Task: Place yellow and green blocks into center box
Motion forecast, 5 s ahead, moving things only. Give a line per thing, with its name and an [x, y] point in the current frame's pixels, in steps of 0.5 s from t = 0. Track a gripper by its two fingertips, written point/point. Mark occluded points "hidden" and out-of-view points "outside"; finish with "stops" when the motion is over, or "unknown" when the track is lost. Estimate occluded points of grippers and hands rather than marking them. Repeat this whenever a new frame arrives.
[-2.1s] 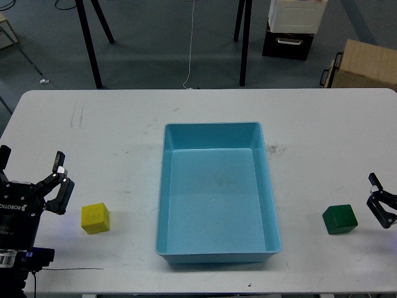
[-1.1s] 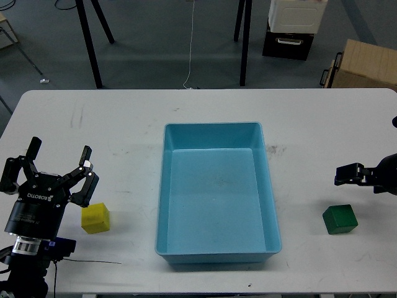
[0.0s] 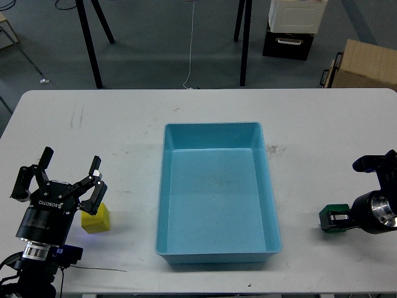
green block: [336, 218] [327, 182] [230, 170] [201, 205] [197, 207] stops
left gripper: [49, 148]/[97, 157] [49, 150]/[97, 158] [49, 150]/[97, 159] [48, 151]/[96, 160] [50, 148]/[97, 157] [54, 141]/[102, 151] [55, 137]/[103, 147] [53, 137]/[101, 147] [10, 109]/[58, 116] [10, 43]/[50, 69] [104, 127]/[142, 113]
right gripper: [323, 222]/[324, 212] [312, 187]/[313, 178] [218, 180]/[219, 171] [188, 207]/[189, 197] [196, 116]/[199, 101] [314, 18]/[342, 7] outside [368, 153]/[396, 142] [380, 162]/[396, 151] [383, 163]/[396, 152] [384, 160]/[396, 148]

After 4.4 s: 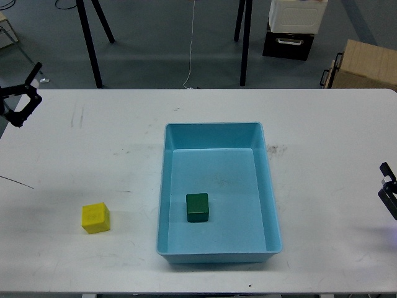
yellow block: [96, 218] [96, 218] [96, 218] [96, 218] [96, 218] [94, 198] [148, 182] [189, 194] [197, 200] stops
left gripper: [0, 34]/[40, 64] [94, 118]/[132, 108] [113, 171]/[129, 158] [106, 201]/[111, 193] [110, 217]/[115, 209] [110, 198]/[113, 189] [165, 186]/[170, 176] [207, 200]/[213, 190] [216, 203]/[223, 194] [237, 118]/[240, 108] [174, 106]/[191, 100]
right gripper: [383, 164]/[396, 152] [384, 160]/[396, 148] [382, 158]/[396, 146] [379, 158]/[396, 147] [378, 160]/[396, 148] [376, 161]/[396, 150] [376, 163]/[396, 151] [376, 163]/[396, 152] [377, 164]/[396, 152] [377, 161]/[396, 149] [375, 164]/[396, 153]

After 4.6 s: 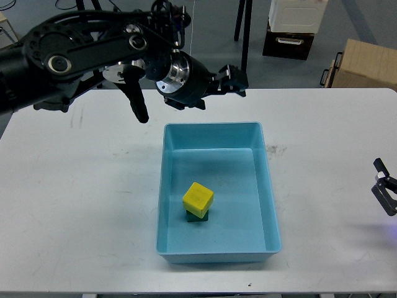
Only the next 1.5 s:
left gripper: [243, 93]/[245, 83] [154, 110]/[175, 105] [66, 127]/[104, 128] [11, 145]/[68, 152]
right gripper: [377, 160]/[396, 148] [374, 166]/[396, 154] [371, 172]/[396, 160] [364, 179]/[396, 168]

